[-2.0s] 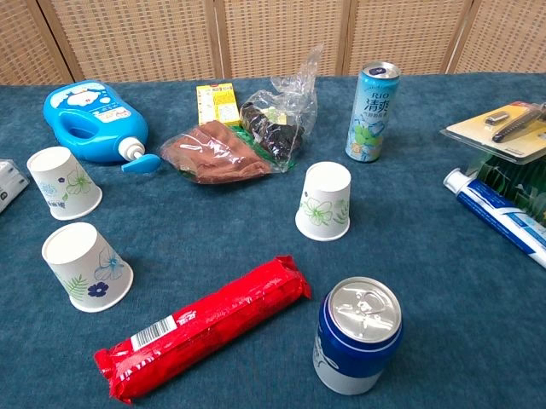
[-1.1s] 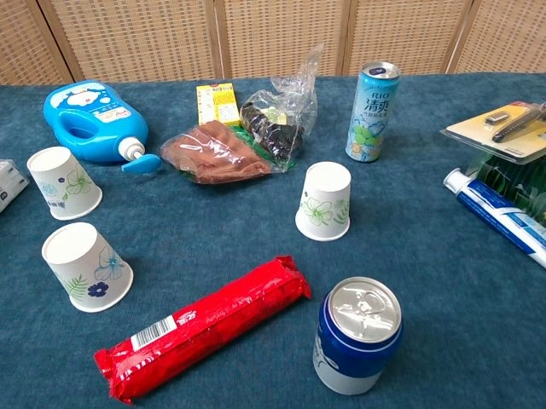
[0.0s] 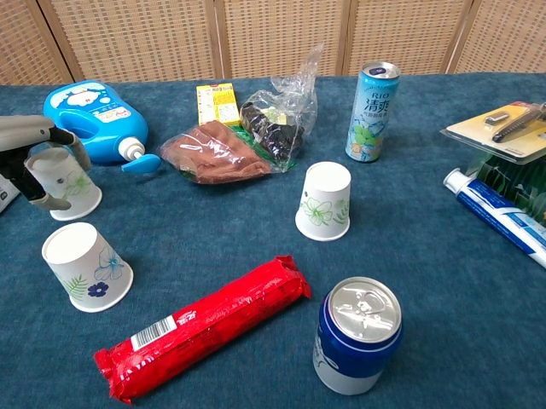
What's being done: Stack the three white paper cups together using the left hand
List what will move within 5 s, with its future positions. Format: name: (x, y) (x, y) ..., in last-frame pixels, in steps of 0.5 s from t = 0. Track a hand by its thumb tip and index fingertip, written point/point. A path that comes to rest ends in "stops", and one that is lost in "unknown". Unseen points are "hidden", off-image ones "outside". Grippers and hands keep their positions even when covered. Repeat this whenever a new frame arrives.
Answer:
white paper cup with green flower: (64, 184) (52, 189) (54, 171) (56, 148) (67, 160) (53, 185) (58, 204) (51, 209) (53, 214) (62, 224) (96, 238)
white paper cup with blue flowers: (88, 268) (88, 268) (88, 268) (88, 268) (88, 268) (88, 268) (88, 268) (88, 268) (88, 268) (90, 269) (107, 260)
five-fingered robot hand: (68, 205)/(88, 167) (73, 196)/(77, 175) (76, 174)/(80, 156) (78, 144)/(86, 135) (90, 153)/(104, 151) (77, 183)/(95, 176) (84, 206)/(98, 194) (76, 212)/(90, 203) (78, 217)/(93, 205) (81, 226)/(98, 208) (86, 224)/(123, 191)

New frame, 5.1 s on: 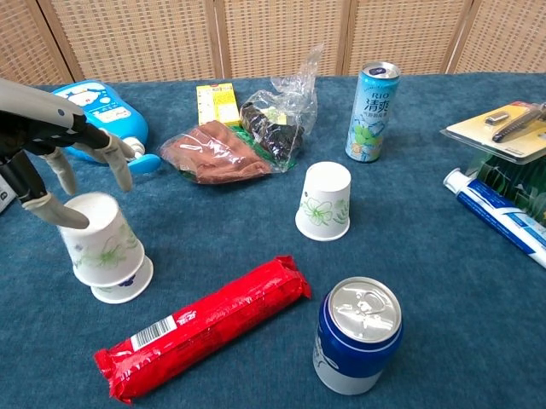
white paper cup with green flower: (101, 240) (105, 253) (105, 253) (91, 265) (79, 245) (110, 194) (165, 144) (244, 135) (302, 136) (335, 140) (340, 143)
white paper cup with blue flowers: (109, 259) (108, 259) (108, 259) (94, 269) (82, 249) (112, 198) (168, 148) (246, 140) (303, 140) (335, 144) (340, 147)
five-fingered robot hand: (87, 223)/(127, 188) (73, 239)/(124, 199) (89, 273)/(139, 225) (95, 278)/(119, 250) (102, 251)/(108, 230) (132, 185)/(136, 175) (190, 131)/(192, 122) (273, 119)/(266, 101) (333, 120)/(324, 99) (366, 126)/(357, 102) (375, 130)/(364, 105)

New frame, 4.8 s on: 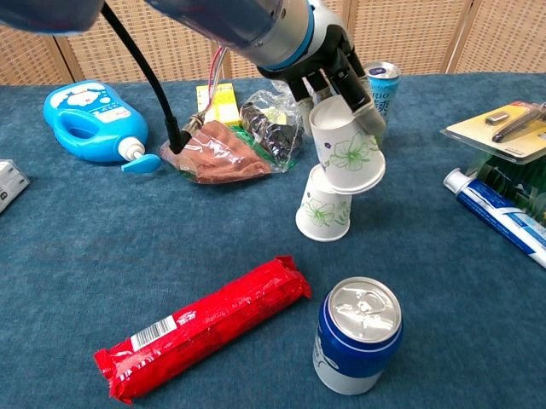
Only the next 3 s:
white paper cup with green flower: (347, 144) (330, 141) (334, 157) (330, 193) stops
white paper cup with blue flowers: (346, 148) (330, 146) (334, 161) (329, 198) stops
five-fingered robot hand: (381, 131)/(370, 106) (364, 129)/(354, 104) (357, 142)/(350, 114) (365, 129)/(363, 99) (330, 117)/(345, 68) (130, 60)/(112, 7) outside

